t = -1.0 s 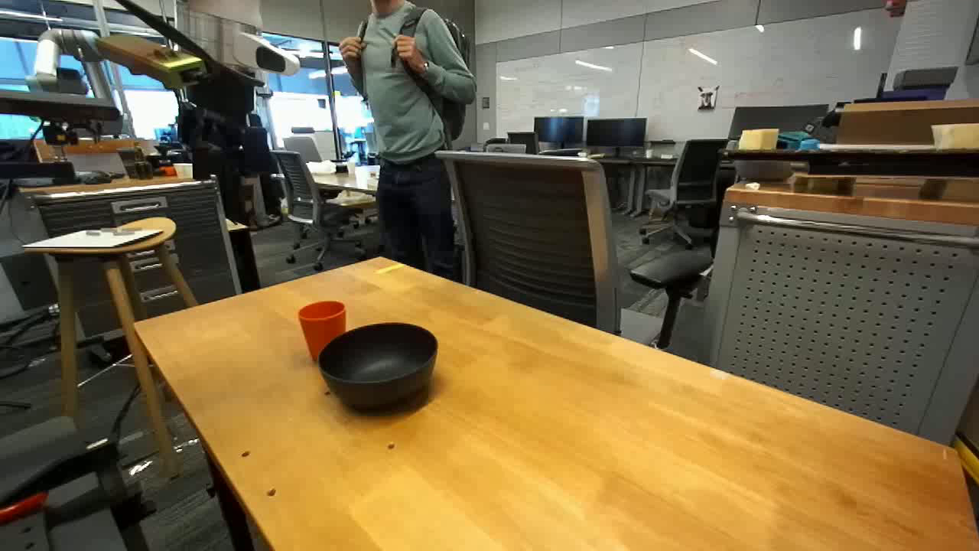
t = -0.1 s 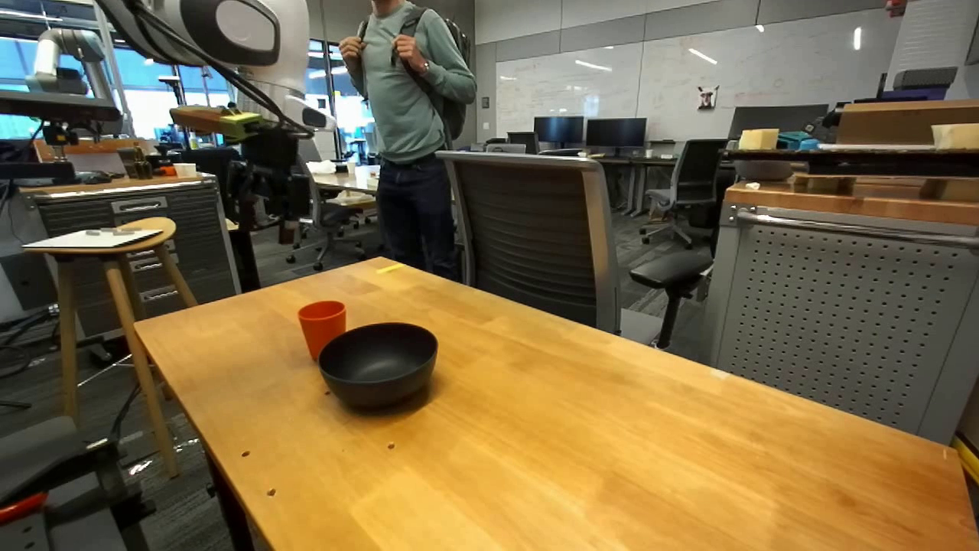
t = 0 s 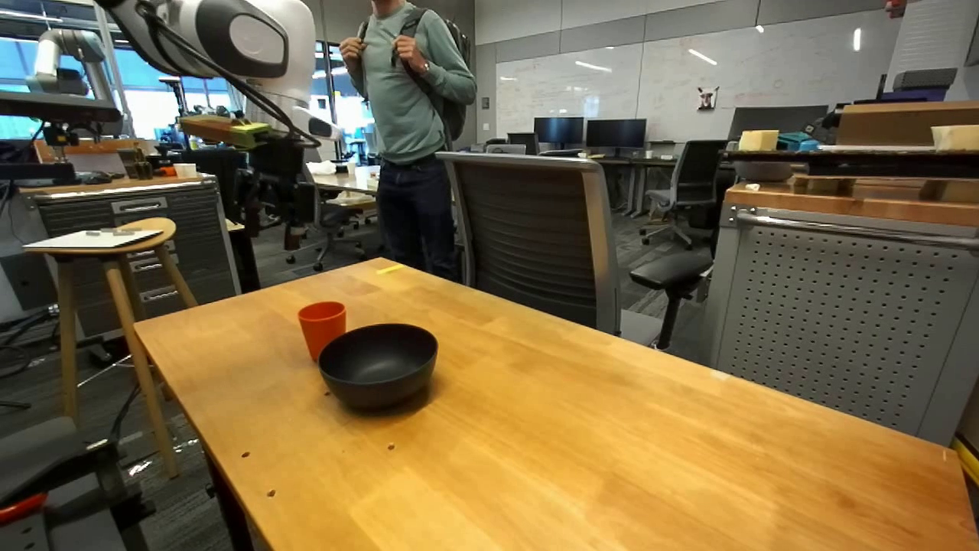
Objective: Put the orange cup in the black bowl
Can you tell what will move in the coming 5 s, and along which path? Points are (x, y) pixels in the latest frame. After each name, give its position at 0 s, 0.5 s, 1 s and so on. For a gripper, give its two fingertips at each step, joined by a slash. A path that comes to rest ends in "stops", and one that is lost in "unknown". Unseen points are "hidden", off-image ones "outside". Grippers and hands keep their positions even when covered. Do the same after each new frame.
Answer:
orange cup: (323, 332) (323, 332) (323, 332) (323, 332) (323, 316) (324, 296) (324, 275) (339, 299) (355, 329) (369, 353) (370, 349)
gripper: (292, 250)/(255, 239) (322, 278)/(288, 268) (325, 304)/(293, 291) (314, 328)/(291, 317) (305, 332)/(301, 330) (319, 313)/(317, 312) (325, 269)/(324, 269) (327, 306)/(327, 306) (359, 330)/(359, 329) (376, 338)/(375, 334) (374, 292)/(370, 281)

